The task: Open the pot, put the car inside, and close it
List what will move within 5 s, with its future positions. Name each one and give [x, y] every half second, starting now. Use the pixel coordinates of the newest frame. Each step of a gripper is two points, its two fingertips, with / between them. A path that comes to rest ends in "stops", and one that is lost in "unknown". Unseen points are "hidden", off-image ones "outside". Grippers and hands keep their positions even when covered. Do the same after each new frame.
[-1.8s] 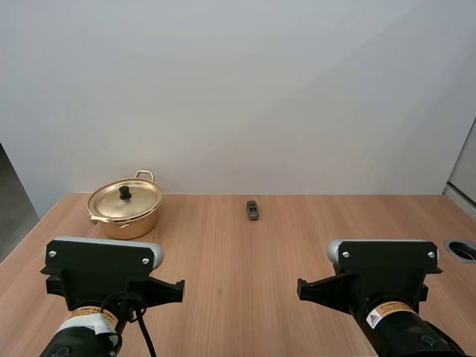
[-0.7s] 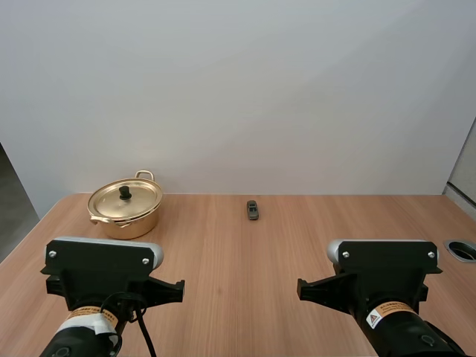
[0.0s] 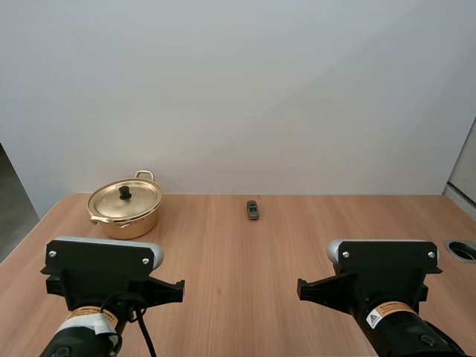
robot's left gripper: [139, 256]/[139, 256] [139, 256]/[139, 256] [139, 256]/[139, 256] [139, 252]/[139, 252] [131, 195]/[131, 195] [85, 103]/[85, 103] [53, 82]/[53, 82] [60, 143]/[62, 143] [71, 127]/[114, 141] [87, 137]/[129, 145] [105, 163]/[142, 168]
robot's right gripper: [342, 264]/[342, 264] [342, 264]/[342, 264] [342, 264]/[342, 264] [342, 264]/[342, 264] [350, 222]/[350, 222] [358, 146]/[358, 146] [324, 116]/[324, 116] [282, 119]/[282, 119] [263, 130]/[297, 119] [259, 147]/[293, 137] [254, 149]/[289, 140]

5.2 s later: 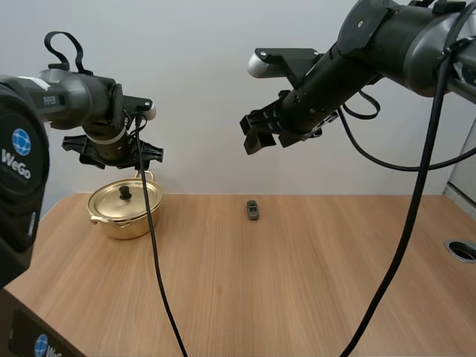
gold pot lid with black knob: [125, 199] [125, 199] [125, 199] [125, 199] [125, 199] [124, 200] [125, 196] [119, 171] [99, 123] [92, 102] [93, 104]
robot's left gripper: [108, 163]/[145, 169] [111, 162]/[147, 169] [100, 174]/[136, 180] [108, 184]/[141, 189] [113, 181]/[145, 186] [117, 188]/[148, 193] [127, 190]/[139, 191] [119, 157]/[132, 159] [90, 102]/[106, 105] [88, 79]/[107, 83] [89, 84]/[108, 88]
robot's right gripper: [248, 146]/[283, 140] [247, 148]/[281, 141] [251, 151]/[285, 143] [247, 155]/[281, 148] [247, 156]/[281, 150] [247, 156]/[281, 150] [247, 156]/[281, 150] [247, 159]/[281, 152] [247, 185]/[276, 178] [252, 202]/[277, 194] [243, 210]/[265, 197]

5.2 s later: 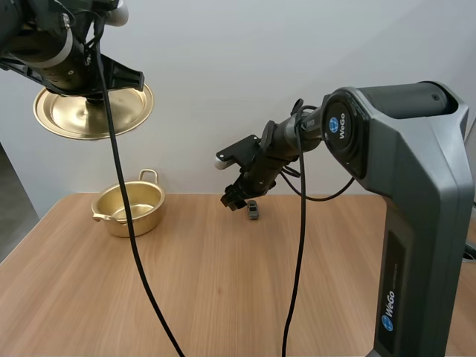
gold pot lid with black knob: [94, 105] [94, 109] [94, 109] [94, 112] [94, 114] [93, 111] [86, 109] [74, 111] [74, 113] stops
small dark gray toy car: [253, 210] [253, 210] [253, 210] [253, 210] [256, 211] [258, 208] [242, 201] [200, 185] [166, 171] [148, 180] [136, 187]
robot's left gripper: [89, 87]/[108, 90] [90, 91]/[109, 95] [90, 92]/[109, 95] [90, 94]/[109, 98] [90, 96]/[109, 100] [92, 98]/[111, 102] [75, 83]/[96, 89] [68, 91]/[91, 96] [68, 91]/[91, 96] [68, 93]/[91, 98] [71, 93]/[94, 98]
robot's right gripper: [235, 208]/[257, 195] [237, 218]/[258, 205] [240, 209]/[261, 194] [237, 214]/[258, 201] [237, 215]/[258, 203] [253, 210]/[264, 206] [242, 201]/[253, 196] [186, 187]/[197, 179] [151, 168]/[162, 159] [136, 181]/[147, 172] [119, 187]/[129, 179]

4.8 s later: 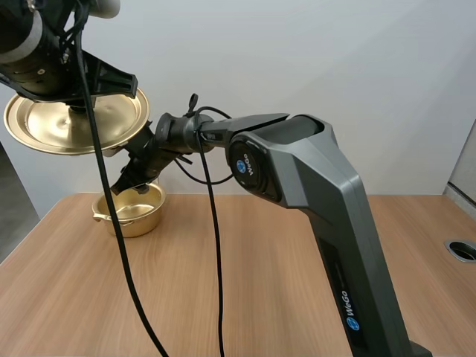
gold pot lid with black knob: [77, 115] [77, 115] [78, 116] [79, 117] [79, 117] [79, 117] [66, 109] [57, 108] [80, 132] [102, 156] [121, 178]
small dark gray toy car: [138, 185] [134, 190] [130, 194] [127, 199] [128, 203] [128, 210] stops
robot's left gripper: [70, 93]/[93, 98] [73, 93]/[95, 97] [73, 93]/[96, 98] [73, 95]/[96, 99] [73, 95]/[96, 99] [73, 95]/[96, 99] [64, 82]/[86, 88] [46, 77]/[68, 84] [82, 119]/[100, 124] [112, 147]/[127, 149] [121, 164]/[134, 166]
robot's right gripper: [125, 185]/[136, 177] [113, 193]/[124, 185] [115, 194]/[125, 185] [116, 199]/[126, 191] [117, 199]/[127, 190] [114, 204]/[135, 186] [121, 189]/[135, 174] [170, 178]/[171, 178] [209, 154]/[209, 154] [218, 105]/[218, 105] [265, 77]/[265, 77]

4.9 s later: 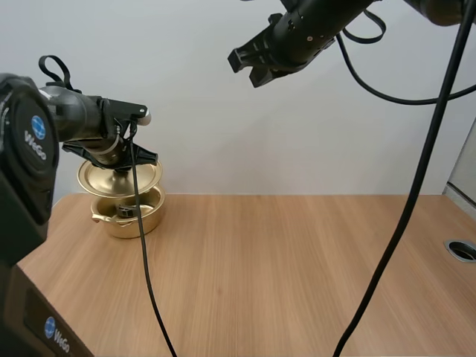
gold pot lid with black knob: [120, 176] [125, 188] [130, 196] stops
robot's left gripper: [119, 162]/[133, 165] [127, 179]/[139, 181] [129, 183]/[141, 186] [131, 191]/[143, 193] [130, 189]/[142, 191] [113, 164]/[145, 171] [113, 169]/[145, 176] [127, 166]/[132, 168] [129, 155]/[129, 155] [110, 93]/[110, 93] [101, 69]/[101, 69]
robot's right gripper: [254, 77]/[254, 77] [279, 77]/[279, 77] [280, 73]/[280, 73] [283, 68]/[283, 68] [283, 68]/[283, 68] [282, 67]/[282, 67] [282, 67]/[282, 67] [283, 67]/[283, 67] [334, 68]/[334, 68] [327, 124]/[327, 124] [332, 188]/[332, 188]

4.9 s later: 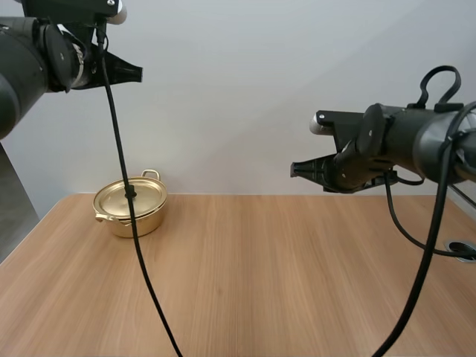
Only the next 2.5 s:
robot's left gripper: [95, 54]/[95, 54] [126, 110]/[126, 110] [126, 183]/[126, 183] [139, 254]/[139, 254] stops
robot's right gripper: [329, 180]/[329, 180] [342, 203]/[342, 203] [345, 221]/[345, 221] [348, 240]/[348, 240] [349, 263]/[349, 263] [349, 265]/[349, 265]

